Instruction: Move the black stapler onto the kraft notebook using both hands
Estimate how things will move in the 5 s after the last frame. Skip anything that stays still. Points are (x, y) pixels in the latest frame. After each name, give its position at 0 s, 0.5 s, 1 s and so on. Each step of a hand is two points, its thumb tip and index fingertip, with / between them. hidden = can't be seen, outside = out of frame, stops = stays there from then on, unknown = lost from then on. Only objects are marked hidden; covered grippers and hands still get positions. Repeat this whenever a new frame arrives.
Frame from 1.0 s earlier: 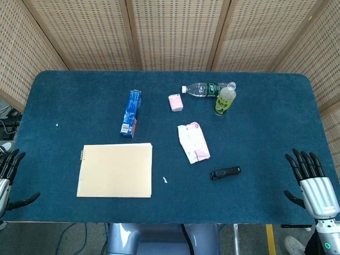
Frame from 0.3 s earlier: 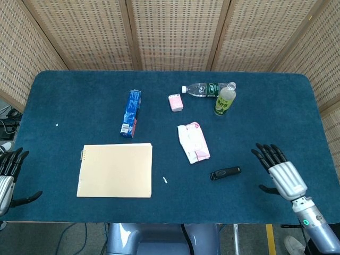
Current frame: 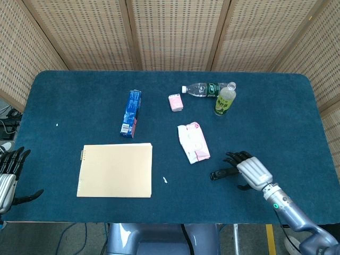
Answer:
black stapler: (225, 173) (225, 173) (225, 172) (221, 171) (203, 166) (185, 166) (177, 169) stops
left robot hand: (44, 190)/(30, 150) (42, 188)/(29, 148) (43, 188)/(29, 148) (44, 188)/(31, 148) (44, 187)/(30, 147) (42, 185)/(29, 146) (42, 185)/(29, 146) (42, 186)/(29, 146) (45, 186)/(33, 147) (61, 186)/(58, 145) (108, 185)/(126, 158)
right robot hand: (237, 186)/(223, 160) (219, 184)/(211, 166) (220, 180)/(214, 166) (217, 179)/(210, 164) (200, 174)/(192, 160) (181, 174)/(173, 161) (173, 177)/(164, 163) (174, 176)/(162, 156) (206, 173)/(189, 144) (266, 179)/(260, 145) (288, 182)/(291, 146)

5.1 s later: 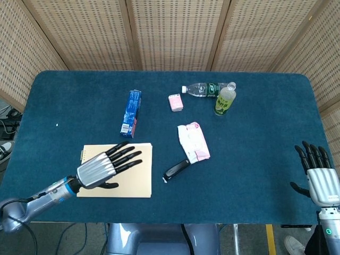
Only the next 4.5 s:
black stapler: (176, 169) (176, 169) hidden (176, 169) (176, 169) (175, 168) (162, 165) (135, 167) (116, 173) (111, 175)
left robot hand: (118, 185)/(142, 161) (176, 175)/(189, 171) (180, 174)/(191, 180) (179, 171)/(190, 176) (178, 171)/(187, 176) (177, 169)/(184, 175) (165, 167)/(170, 171) (138, 169)/(143, 171) (120, 174)/(128, 175) (116, 170)/(133, 166)
right robot hand: (290, 183)/(295, 146) (301, 182)/(310, 145) (303, 182)/(313, 145) (305, 182)/(315, 145) (305, 182)/(316, 145) (304, 182)/(315, 145) (300, 182)/(310, 145) (295, 184)/(304, 146) (292, 185)/(301, 147) (291, 186)/(299, 147)

